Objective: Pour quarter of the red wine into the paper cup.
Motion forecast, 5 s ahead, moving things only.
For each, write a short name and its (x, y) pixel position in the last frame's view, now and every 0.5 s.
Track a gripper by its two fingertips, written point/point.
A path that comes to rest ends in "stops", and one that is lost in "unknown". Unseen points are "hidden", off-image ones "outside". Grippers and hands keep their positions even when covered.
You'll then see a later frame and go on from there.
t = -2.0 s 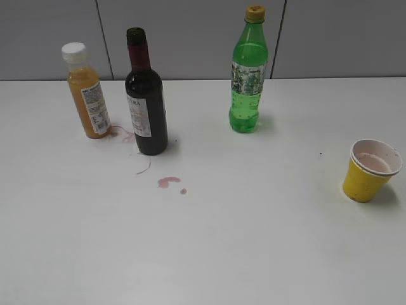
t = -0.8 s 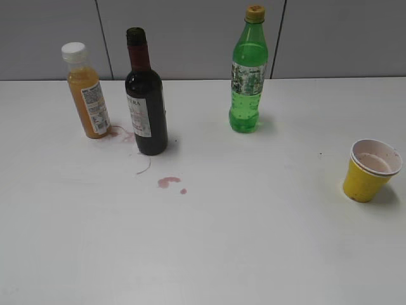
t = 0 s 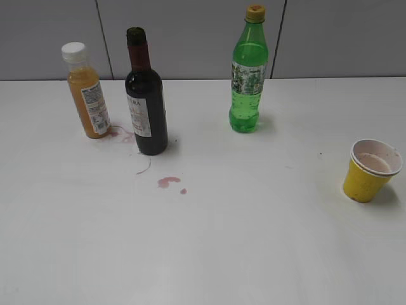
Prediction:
yellow paper cup: (372, 170) (372, 170) (372, 170) (372, 170) (372, 170) (369, 169) (365, 167) (363, 166) (361, 165) (365, 144) (311, 115)
robot's right gripper: outside (390, 105)/outside (388, 153)/outside (360, 182)/(401, 178) (360, 199)/(401, 197) (346, 191)/(384, 190) (337, 183)/(372, 183) (334, 178)/(365, 179) (337, 177)/(364, 178) (339, 158)/(367, 159) (278, 132)/(300, 126)

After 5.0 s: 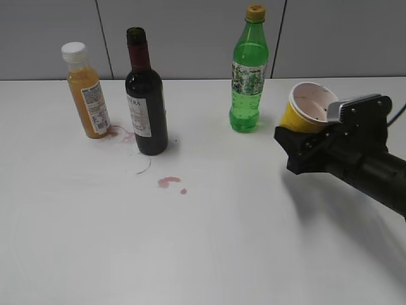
yellow paper cup: (306, 112) (243, 136) (209, 161) (200, 169) (203, 176) stops
robot's right gripper: (271, 132)/(293, 124) (210, 173)/(217, 153) (192, 190)/(193, 168) (197, 206)/(197, 185) (198, 210)/(199, 182) (236, 195)/(236, 168) (289, 128)/(303, 104) (382, 81)/outside (382, 64)/outside outside outside

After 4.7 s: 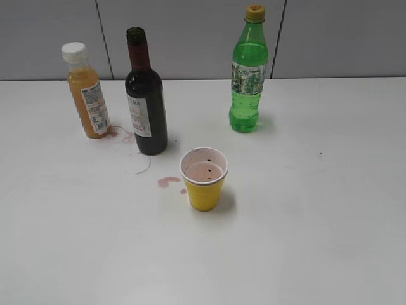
robot's left gripper: outside outside outside outside outside outside outside outside outside outside outside/(47, 59)

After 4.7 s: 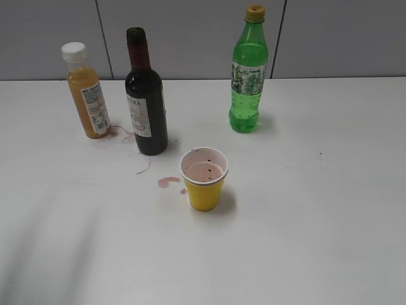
red wine bottle: (146, 94) (146, 94) (146, 94) (146, 94) (145, 92) (146, 92) (150, 90) (148, 88) (130, 78) (118, 83) (103, 93)
robot's left gripper: outside (37, 52)/(79, 66) (86, 93)/(121, 107) (108, 107)/(141, 122) (129, 98)/(159, 113) (148, 97)/(176, 111) (157, 105)/(178, 116) (160, 102)/(181, 113) (140, 91)/(164, 103) (114, 105)/(142, 124) (73, 109)/(104, 125)

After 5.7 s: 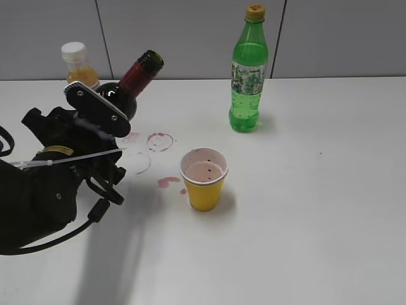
red wine bottle: (103, 108) (104, 107) (111, 116) (116, 130) (118, 134) (120, 134) (119, 135) (121, 134) (128, 127) (121, 101) (98, 65)
robot's left gripper: (77, 117)/(104, 140) (66, 105)/(89, 132) (72, 102)/(91, 131) (88, 113)/(100, 143) (92, 109)/(101, 139) (91, 110)/(97, 140) (93, 110)/(96, 140) (93, 110)/(96, 140) (103, 107)/(113, 136) (100, 95)/(127, 119) (89, 81)/(122, 94)

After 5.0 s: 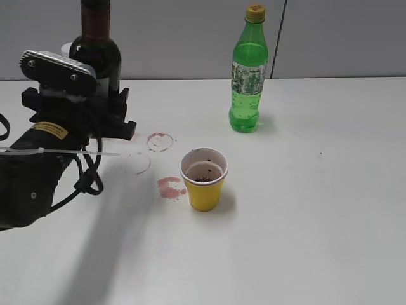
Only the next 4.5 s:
red wine bottle: (98, 65) (99, 66) (122, 77) (145, 89) (154, 92) stops
robot's left gripper: (86, 79)/(120, 93) (113, 76)/(139, 88) (151, 81)/(173, 94) (160, 105)/(180, 118) (161, 105)/(181, 117) (155, 64)/(181, 79) outside outside outside outside

